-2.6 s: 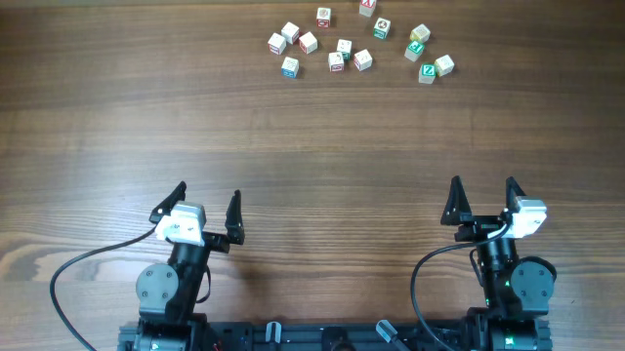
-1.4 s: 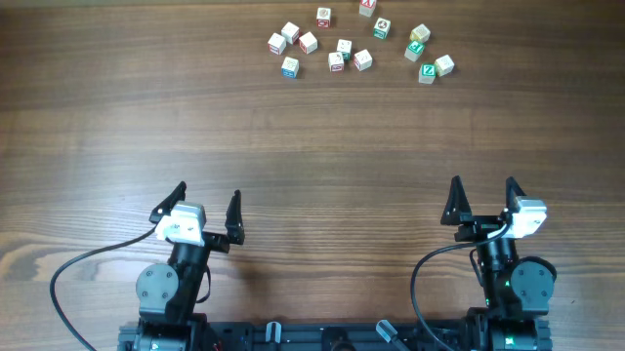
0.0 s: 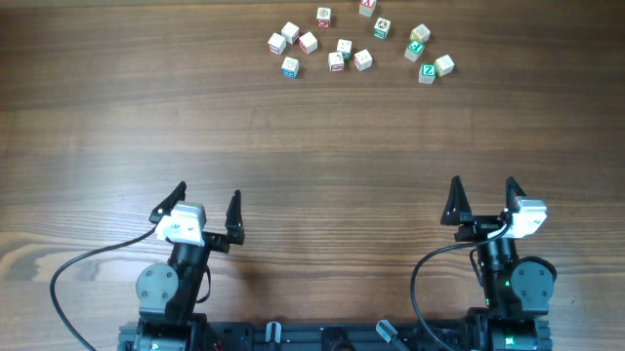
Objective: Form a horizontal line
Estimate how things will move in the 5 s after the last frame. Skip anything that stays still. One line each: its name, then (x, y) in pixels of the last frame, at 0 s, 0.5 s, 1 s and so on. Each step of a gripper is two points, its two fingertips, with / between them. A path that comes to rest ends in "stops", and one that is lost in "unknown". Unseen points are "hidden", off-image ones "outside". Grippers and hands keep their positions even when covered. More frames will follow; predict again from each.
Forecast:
left gripper: (184, 181)/(238, 190) (184, 181)/(238, 190) (184, 181)/(238, 190) (184, 181)/(238, 190) (184, 181)/(238, 190) (184, 181)/(238, 190) (184, 181)/(238, 190) (183, 180)/(238, 189) (179, 173)/(236, 183) (173, 163)/(234, 174) (167, 152)/(231, 165)

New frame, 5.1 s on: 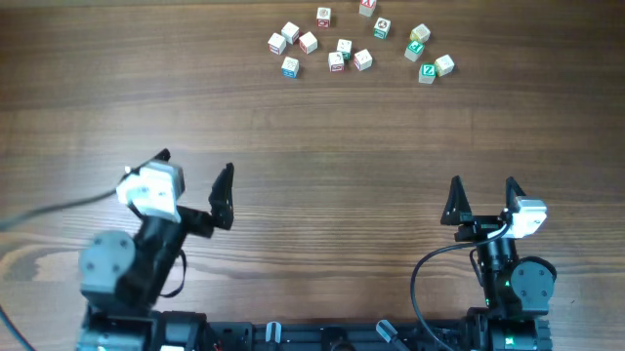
white letter block with blue side: (290, 67) (290, 67) (290, 67) (290, 67) (290, 67) (290, 67) hidden hidden hidden (300, 79) hidden
left gripper: (166, 150)/(230, 163) (189, 101)/(250, 116) (215, 52)/(273, 59) (221, 27)/(277, 28) (239, 22)/(290, 21) (271, 23)/(316, 21) (276, 62)/(311, 62) (280, 68)/(299, 69) (288, 74)/(307, 75) (287, 67)/(317, 64) (287, 68)/(317, 63)

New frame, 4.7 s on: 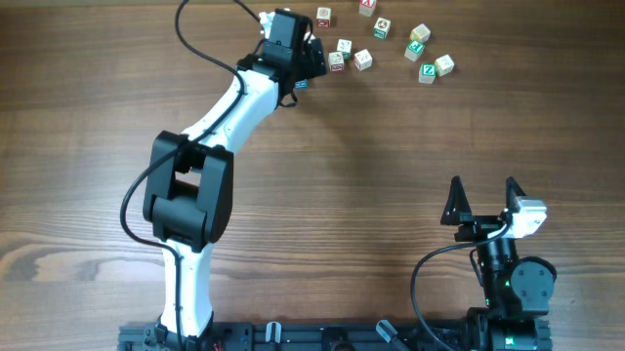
white letter block with blue side: (300, 79) hidden hidden hidden hidden hidden hidden (315, 138) stops
left gripper: (284, 60)/(321, 55) (288, 73)/(314, 69) (303, 96)/(322, 94) (319, 121)/(339, 121) (313, 128)/(338, 128) (306, 130)/(341, 130) (306, 128)/(340, 126) (306, 126)/(340, 123) (267, 146)/(308, 143) (200, 182)/(249, 179) (146, 211)/(202, 209)

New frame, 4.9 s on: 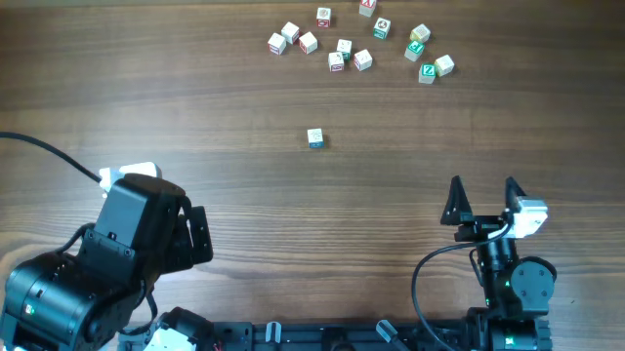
white letter block with red side: (336, 61) (336, 61) (336, 61) (336, 61) hidden hidden hidden hidden (345, 127) (336, 138) (337, 138)
right gripper: (456, 176)/(510, 177) (441, 177)/(474, 175) (417, 122)/(445, 116) (389, 29)/(422, 20) (350, 43)/(384, 43) (321, 56)/(352, 63) (330, 61)/(351, 65) (339, 84)/(358, 85) (335, 124)/(355, 124) (318, 125)/(349, 127) (332, 82)/(371, 86)

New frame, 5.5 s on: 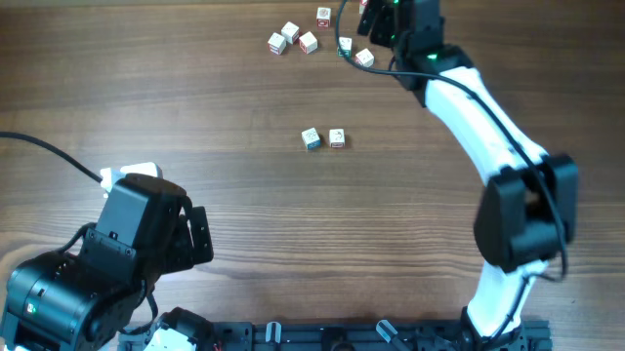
right gripper: (362, 21)/(402, 27) (343, 61)/(380, 62) (344, 63)/(377, 65) (347, 64)/(376, 65) (349, 59)/(378, 59) (351, 67)/(376, 64) (355, 69)/(377, 66) (358, 63)/(379, 62) (359, 64)/(380, 63) (362, 66)/(383, 66) (363, 68)/(385, 68)

